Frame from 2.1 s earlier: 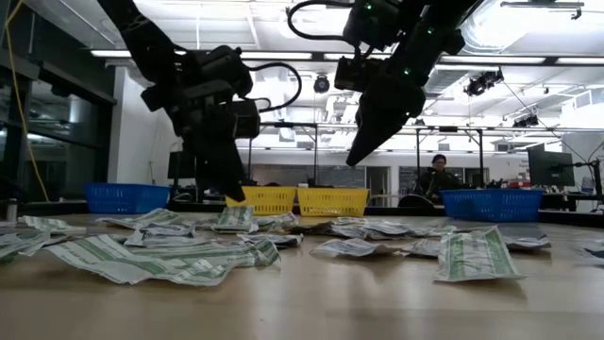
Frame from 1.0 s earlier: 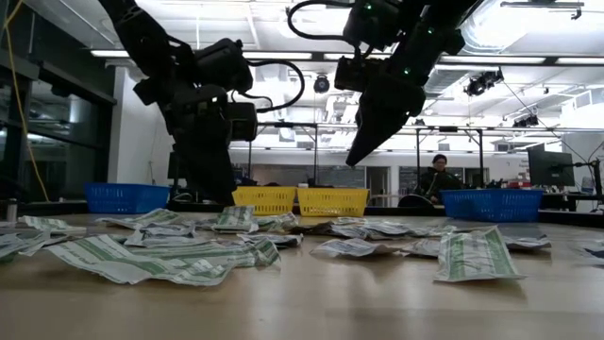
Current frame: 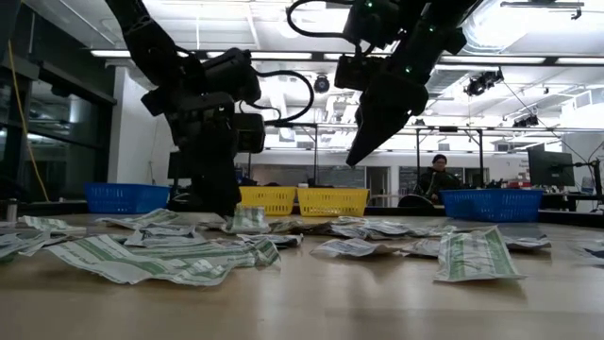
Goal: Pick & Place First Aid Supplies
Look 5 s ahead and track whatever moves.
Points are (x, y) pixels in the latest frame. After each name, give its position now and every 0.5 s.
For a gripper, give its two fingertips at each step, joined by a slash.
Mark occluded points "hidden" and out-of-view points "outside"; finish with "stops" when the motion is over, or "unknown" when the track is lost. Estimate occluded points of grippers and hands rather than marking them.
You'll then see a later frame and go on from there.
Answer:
green and white first aid packet: (246, 220) (246, 222) (246, 221) (247, 223) (254, 225) (273, 191) (292, 158) (314, 125) (319, 117) (324, 125) (333, 133)
robot's left gripper: (232, 220)/(233, 201) (235, 217)/(236, 196) (237, 213)/(237, 189) (238, 217)/(238, 200) (237, 209)/(237, 207) (244, 178)/(244, 178) (273, 127)/(273, 127) (292, 101)/(292, 101) (296, 94)/(296, 94) (286, 108)/(285, 102) (270, 125)/(270, 121)
robot's right gripper: (350, 164)/(349, 164) (351, 164)/(349, 165) (351, 164)/(349, 165) (351, 164)/(349, 165) (351, 164)/(349, 165) (351, 164)/(349, 165) (328, 144)/(326, 148) (319, 133)/(317, 138) (321, 141)/(321, 141) (329, 150)/(329, 150) (346, 163)/(346, 163)

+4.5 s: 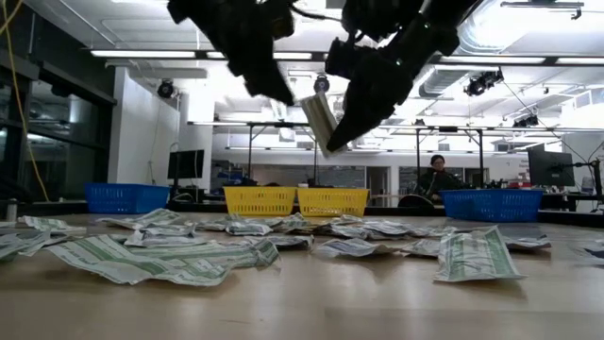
green and white first aid packet: (324, 125) (333, 133) (337, 142) (325, 161) (331, 181) hidden hidden hidden hidden hidden hidden
green and white first aid packet: (347, 223) (347, 223) (347, 223) (347, 223) (347, 223) (347, 223) (347, 223) (347, 223) (345, 224) (339, 220) (340, 210)
robot's left gripper: (286, 108)/(285, 102) (270, 125)/(270, 121) (280, 129)/(281, 122) (277, 129)/(278, 122) (276, 129)/(276, 122) (276, 128)/(276, 122) (270, 138)/(270, 132) stops
robot's right gripper: (329, 150)/(329, 150) (346, 163)/(346, 163) (344, 154)/(344, 154) (333, 175)/(333, 175) (344, 192)/(344, 192) (350, 178)/(352, 176) (362, 180)/(358, 180) (350, 212)/(343, 209) (338, 222)/(331, 219) (347, 245)/(344, 243) (350, 224)/(350, 224)

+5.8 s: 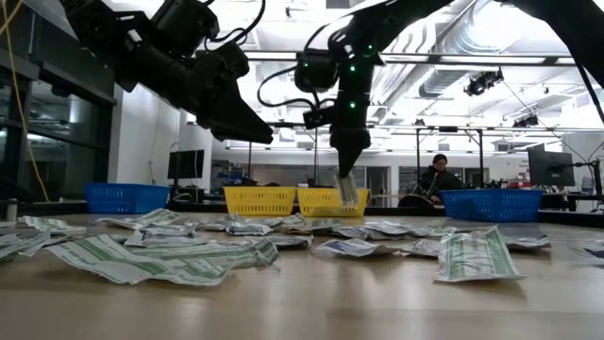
green and white first aid packet: (346, 189) (340, 187) (332, 188) hidden hidden hidden hidden hidden hidden hidden hidden
robot's right gripper: (344, 177)/(344, 177) (331, 150)/(331, 150) (337, 176)/(337, 176) (334, 183)/(338, 184) (337, 154)/(346, 158) (342, 150)/(344, 158) (341, 177)/(344, 192) (343, 190)/(349, 205) (340, 208)/(348, 223) (337, 211)/(346, 227) (335, 211)/(344, 226)

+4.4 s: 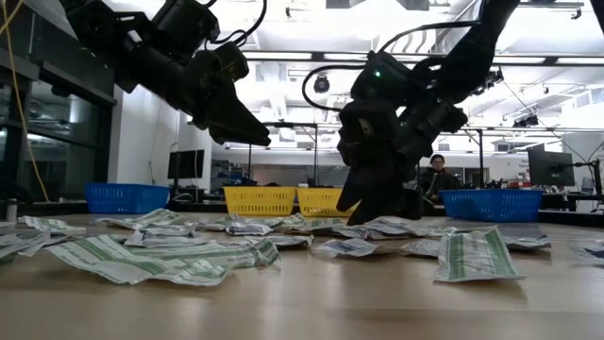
green and white first aid packet: (319, 226) (319, 226) (315, 225) (311, 219) (312, 187) (322, 133) (325, 125) (329, 143) (332, 162) (335, 178) hidden
robot's right gripper: (339, 211)/(347, 226) (335, 211)/(344, 226) (338, 215)/(342, 222) (335, 215)/(335, 215) (327, 170)/(327, 170) (335, 96)/(335, 96) (342, 103)/(342, 103) (332, 150)/(332, 150) (332, 173)/(333, 173) (328, 173)/(338, 177) (366, 166)/(376, 168)

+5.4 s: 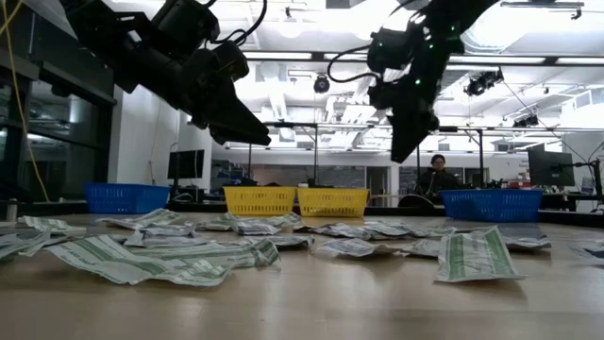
white first aid packet: (464, 231) (464, 231) (465, 230) (467, 227) (468, 225) (439, 187) (369, 135) (348, 127) (347, 155) (348, 173) (346, 176)
robot's right gripper: (394, 161)/(398, 163) (433, 190)/(428, 191) (436, 217)/(426, 215) (444, 234)/(435, 231) (441, 233)/(441, 233) (416, 196)/(416, 196) (365, 141)/(365, 141) (349, 128)/(349, 128) (348, 162)/(348, 162) (353, 180)/(354, 180) (351, 181)/(351, 181)

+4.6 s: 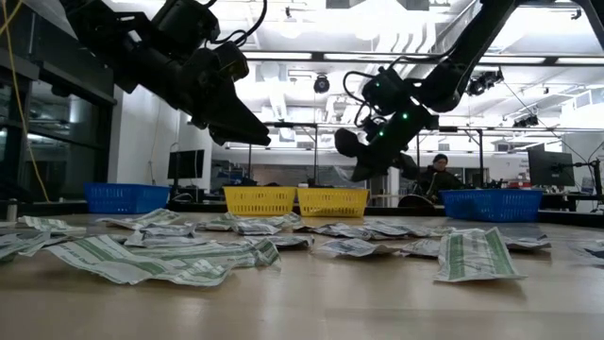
robot's right gripper: (352, 180)/(352, 180) (350, 180)/(352, 181) (345, 174)/(351, 177) (371, 161)/(375, 164) (436, 176)/(437, 179) (455, 175)/(446, 175) (474, 193)/(464, 193) (476, 215)/(462, 214) (472, 219)/(477, 222) (471, 217)/(462, 216) (470, 220)/(461, 216)

